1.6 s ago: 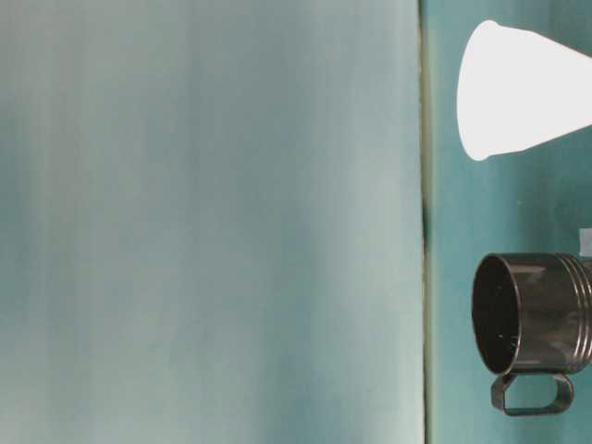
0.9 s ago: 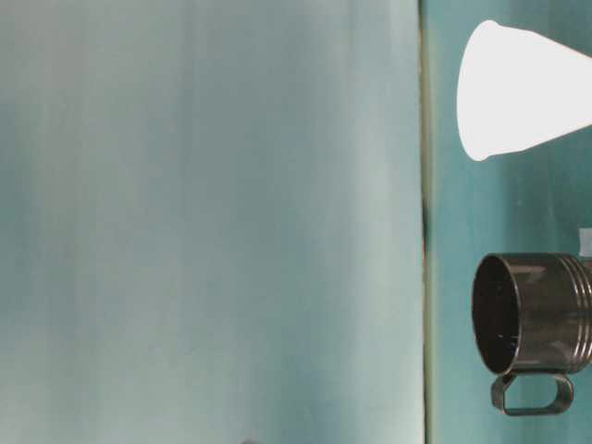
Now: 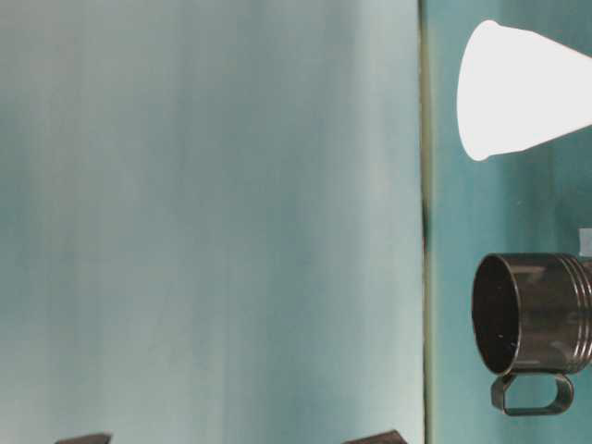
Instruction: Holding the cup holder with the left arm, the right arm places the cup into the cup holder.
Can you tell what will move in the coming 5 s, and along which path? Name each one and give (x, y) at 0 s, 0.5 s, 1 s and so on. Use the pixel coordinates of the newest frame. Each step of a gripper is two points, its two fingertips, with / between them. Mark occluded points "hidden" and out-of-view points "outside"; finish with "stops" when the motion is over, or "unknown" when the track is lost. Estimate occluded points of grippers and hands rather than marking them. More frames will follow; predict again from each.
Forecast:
robot's left gripper: (377, 437)/(378, 438) (415, 430)/(416, 431) (451, 419)/(452, 421) (463, 424)/(465, 426) (438, 390)/(477, 425) (468, 378)/(523, 413) (516, 360)/(580, 386) (527, 357)/outside (537, 360)/outside (567, 389)/(584, 396) (563, 386)/(579, 392)
robot's right gripper: outside (358, 53)/(358, 53) (423, 68)/(423, 68) (415, 85)/(413, 85) (441, 90)/(420, 81) (453, 105)/(424, 95) (496, 99)/(459, 89) (525, 105)/(483, 94) (530, 104)/(488, 93) (518, 108)/(508, 104) (513, 114)/(508, 110)

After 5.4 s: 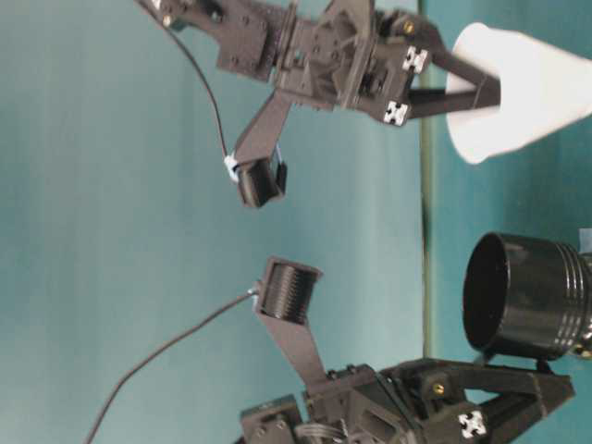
white paper cup: (516, 92) (481, 86) (461, 81) (444, 74) (342, 87) (169, 132) (204, 183) (270, 197) (295, 193) (321, 192) (357, 202)
dark metal cup holder with handle: (534, 302) (527, 286) (523, 271) (424, 259) (381, 250) (392, 239) (377, 225) (370, 219) (370, 215) (376, 211) (412, 216)
robot's left gripper: (547, 372)/(563, 377) (535, 356)/(550, 361) (523, 340)/(538, 344) (419, 319)/(428, 321) (389, 322)/(396, 325) (398, 307)/(407, 309) (383, 294)/(390, 295) (373, 287)/(380, 288) (371, 284)/(378, 285) (370, 280)/(377, 282) (391, 290)/(399, 293)
robot's right gripper: (499, 103)/(498, 102) (467, 97)/(466, 96) (448, 92)/(447, 91) (437, 82)/(437, 80) (344, 89)/(344, 88) (185, 134)/(187, 133) (216, 179)/(217, 177) (273, 192)/(274, 190) (298, 184)/(299, 183) (299, 194)/(312, 170) (281, 209)/(304, 163)

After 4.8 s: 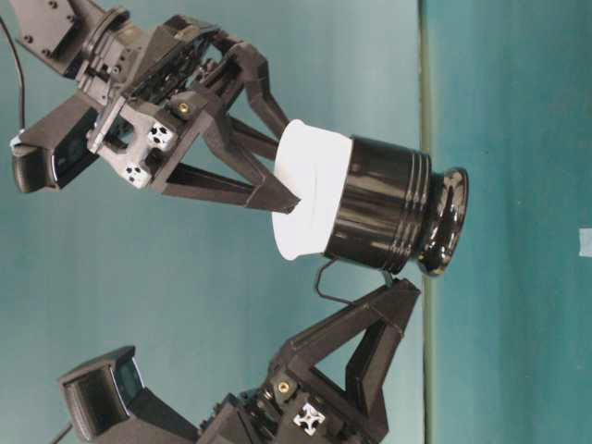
white paper cup: (340, 198) (381, 207) (425, 196) (466, 165) (489, 175) (496, 200) (493, 215) (494, 235) (497, 214) (500, 197) (500, 197)
dark metal cup holder with handle: (392, 212) (441, 222) (487, 215) (525, 189) (552, 192) (564, 207) (559, 214) (558, 224) (560, 214) (562, 205) (562, 205)
robot's left gripper: (385, 286)/(393, 288) (407, 306)/(416, 309) (468, 296)/(481, 299) (506, 264)/(520, 265) (532, 261)/(547, 262) (574, 298)/(590, 301) (561, 283)/(577, 284) (582, 301)/outside (566, 304)/outside (523, 326)/(581, 341) (490, 318)/(542, 334)
robot's right gripper: (283, 212)/(309, 165) (266, 199)/(291, 154) (280, 179)/(302, 137) (300, 165)/(318, 125) (302, 166)/(321, 125) (304, 177)/(325, 135) (315, 186)/(339, 143) (318, 194)/(344, 149) (324, 189)/(349, 145) (337, 179)/(360, 136) (314, 141)/(343, 107)

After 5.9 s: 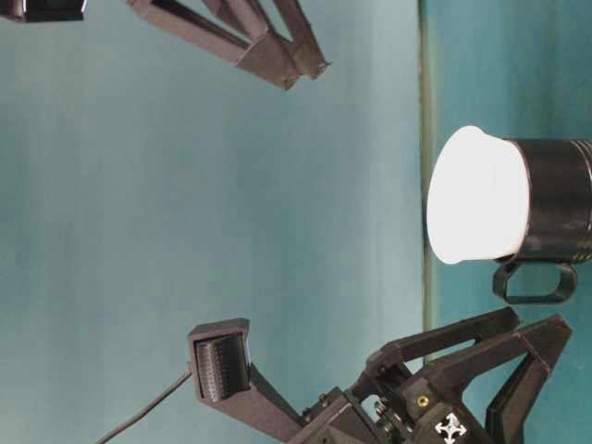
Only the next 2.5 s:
robot's left gripper: (497, 311)/(550, 325) (502, 312)/(556, 327) (527, 320)/(575, 326) (533, 321)/(583, 327) (541, 321)/outside (545, 321)/outside
robot's right gripper: (279, 84)/(315, 71) (307, 58)/(316, 72) (321, 61)/(326, 76) (339, 69)/(341, 82) (344, 72)/(345, 81) (344, 74)/(345, 81)

